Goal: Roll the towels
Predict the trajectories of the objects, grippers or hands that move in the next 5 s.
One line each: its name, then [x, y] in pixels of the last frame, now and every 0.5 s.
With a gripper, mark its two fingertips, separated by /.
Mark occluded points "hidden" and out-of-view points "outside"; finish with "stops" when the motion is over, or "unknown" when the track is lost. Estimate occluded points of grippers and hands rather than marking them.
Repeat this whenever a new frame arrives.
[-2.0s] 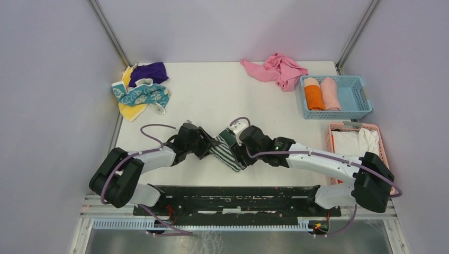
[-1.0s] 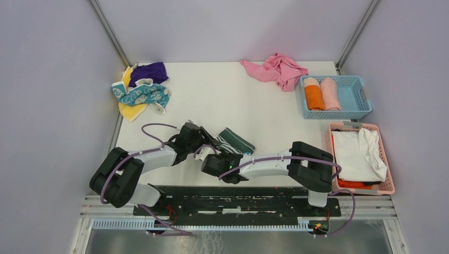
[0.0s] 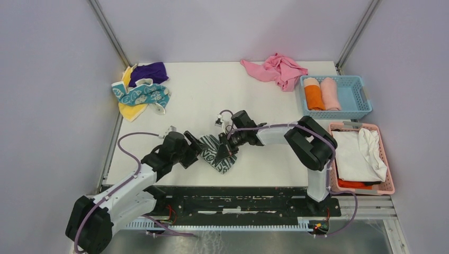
green and white striped towel: [218, 154] [219, 153] [221, 151] [221, 151] [220, 149] [220, 146] [220, 142] [237, 124] [297, 92] [346, 78] [357, 84]
robot's left gripper: [197, 157]/[207, 146] [199, 155]/[208, 143] [206, 149]/[213, 140] [207, 148]/[214, 140] [206, 150]/[214, 142] [208, 147]/[217, 139] [206, 144]/[217, 136] [174, 110]/[186, 101] [164, 114]/[183, 108] [164, 117]/[184, 113] [162, 119]/[182, 114]
robot's right gripper: [217, 162]/[217, 162] [218, 161]/[218, 161] [220, 158]/[222, 157] [220, 162]/[229, 150] [216, 167]/[221, 151] [221, 159]/[226, 146] [224, 152]/[225, 151] [241, 142]/[243, 139] [298, 98]/[302, 95] [356, 86]/[360, 84] [350, 97]/[354, 95]

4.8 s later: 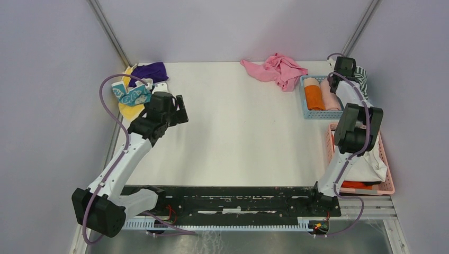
green and white striped towel: [359, 83] [354, 88] [348, 92] [344, 96] stops
teal and cream bunny-print towel: [142, 95] [142, 95] [142, 95] [142, 95] [142, 95] [142, 95] [142, 95] [142, 95] [142, 95] [150, 90] [196, 108]
robot's left gripper: [163, 118]/[183, 114] [160, 119]/[180, 114] [160, 119]/[180, 114] [160, 119]/[179, 114] [158, 119]/[177, 113] [158, 116]/[178, 111] [146, 119]/[166, 112] [145, 111]/[163, 100] [141, 90]/[153, 77] [155, 81]/[156, 81] [190, 52]/[191, 52]
robot's right gripper: [355, 92]/[359, 90] [343, 101]/[347, 100] [340, 103]/[343, 103] [337, 103]/[349, 102] [338, 99]/[356, 98] [337, 92]/[357, 99] [308, 101]/[327, 106] [301, 127]/[323, 124] [301, 128]/[323, 124] [299, 128]/[321, 124] [295, 128]/[317, 123]

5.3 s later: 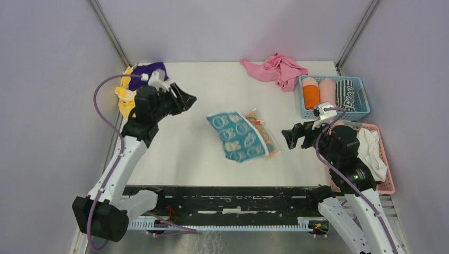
teal and cream bunny-print towel: [244, 135] [254, 157] [254, 155] [249, 149] [243, 143] [241, 141] stops
robot's left gripper: [187, 100]/[196, 97] [203, 141]/[213, 140] [240, 151]/[245, 152] [215, 135]/[221, 135] [230, 143]/[241, 146] [253, 166]/[260, 171] [252, 166]/[258, 170] [253, 165]/[256, 167] [248, 161]/[248, 161] [247, 161]/[247, 161] [238, 148]/[238, 148]
robot's right gripper: [282, 130]/[301, 123] [266, 137]/[281, 136] [266, 144]/[277, 145] [258, 132]/[266, 134] [265, 133]/[276, 134] [275, 147]/[287, 148] [276, 149]/[288, 149] [276, 150]/[288, 151] [275, 157]/[284, 158] [268, 157]/[276, 156] [272, 154]/[272, 154]

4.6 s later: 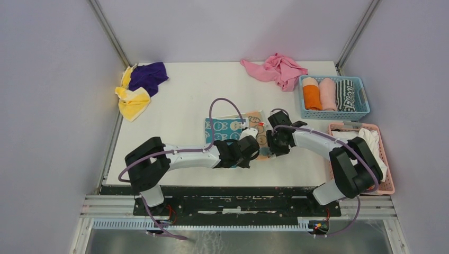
teal and cream bunny-print towel: [239, 139] [242, 137] [225, 96] [228, 109] [229, 121] [229, 134] [226, 124] [224, 123] [226, 139] [229, 140] [230, 134]
robot's left gripper: [247, 160]/[247, 160] [220, 127]/[220, 127] [162, 78]/[162, 78] [165, 105]/[165, 105] [171, 150]/[171, 150] [169, 143]/[169, 143] [170, 133]/[170, 133] [152, 103]/[152, 103] [151, 123]/[151, 123] [172, 125]/[172, 125] [175, 115]/[175, 115]
robot's right gripper: [269, 155]/[275, 155] [275, 149]/[275, 149] [288, 86]/[288, 86] [292, 115]/[292, 115] [291, 157]/[291, 157] [288, 138]/[288, 138] [283, 133]/[283, 133] [292, 109]/[292, 109] [299, 133]/[299, 133] [281, 120]/[281, 120] [281, 114]/[281, 114]

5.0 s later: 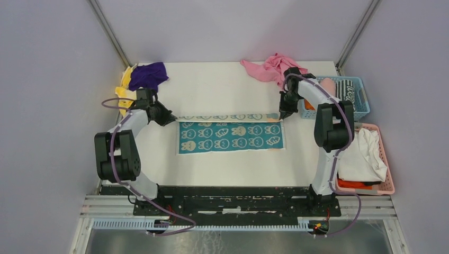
teal and cream bunny-print towel: [230, 134] [231, 140] [232, 145] [231, 146] [229, 147] [229, 148] [229, 148] [230, 150] [231, 152] stops
robot's left gripper: [175, 118]/[175, 118] [173, 137]/[173, 137] [175, 151]/[175, 151] [175, 151]/[175, 151] [173, 147]/[173, 147] [174, 148]/[174, 148] [174, 147]/[174, 147] [173, 147]/[173, 147] [173, 147]/[173, 147] [169, 147]/[171, 145] [179, 131]/[185, 128]
robot's right gripper: [282, 118]/[282, 118] [287, 136]/[287, 136] [287, 155]/[287, 155] [285, 162]/[285, 162] [283, 162]/[283, 162] [284, 158]/[284, 158] [281, 167]/[283, 168] [283, 168]/[283, 168] [284, 172]/[284, 172] [283, 166]/[289, 168] [282, 152]/[285, 152]

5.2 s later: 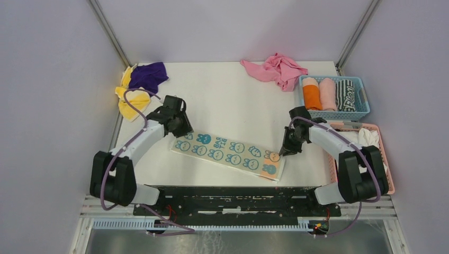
teal and cream bunny-print towel: [228, 153] [226, 151] [226, 147] [226, 143] [228, 142] [229, 142] [236, 142] [250, 139] [247, 141] [241, 143] [239, 143]
robot's left gripper: [187, 133]/[192, 130] [182, 140]/[185, 138] [183, 138]/[187, 136] [178, 139]/[182, 136] [172, 134]/[179, 130] [164, 132]/[174, 127] [165, 131]/[175, 127] [191, 138]/[200, 135] [205, 144]/[211, 140] [210, 146]/[212, 145] [211, 146]/[212, 145]
robot's right gripper: [280, 153]/[282, 154] [279, 152]/[280, 153] [276, 132]/[279, 133] [276, 152]/[279, 153] [280, 140]/[288, 142] [279, 149]/[286, 150] [284, 150]/[284, 150] [307, 130]/[307, 130] [264, 130]/[264, 130] [229, 141]/[229, 141] [221, 148]/[223, 147]

